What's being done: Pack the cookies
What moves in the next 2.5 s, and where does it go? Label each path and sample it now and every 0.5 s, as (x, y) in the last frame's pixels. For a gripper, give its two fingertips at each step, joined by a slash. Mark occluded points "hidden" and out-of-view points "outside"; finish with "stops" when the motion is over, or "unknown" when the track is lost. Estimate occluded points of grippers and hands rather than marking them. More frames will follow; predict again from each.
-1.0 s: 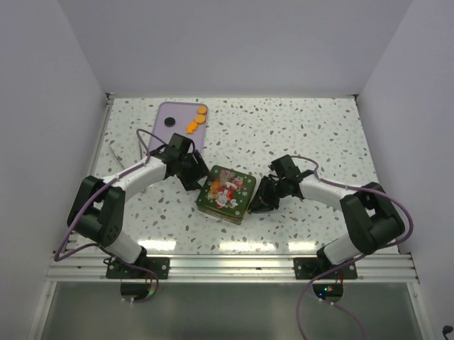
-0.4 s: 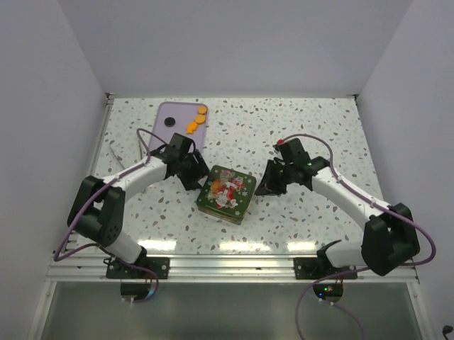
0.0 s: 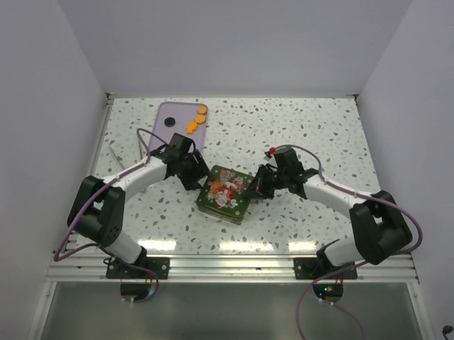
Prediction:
robot's left gripper: (201, 186)/(214, 177) (201, 186)/(214, 177) (196, 183)/(211, 173) (170, 165)/(187, 155) (138, 138)/(160, 128) (117, 150)/(142, 140)
robot's right gripper: (242, 196)/(242, 196) (239, 204)/(239, 204) (242, 201)/(242, 201) (240, 172)/(240, 172) (257, 155)/(262, 156) (282, 185)/(296, 183)

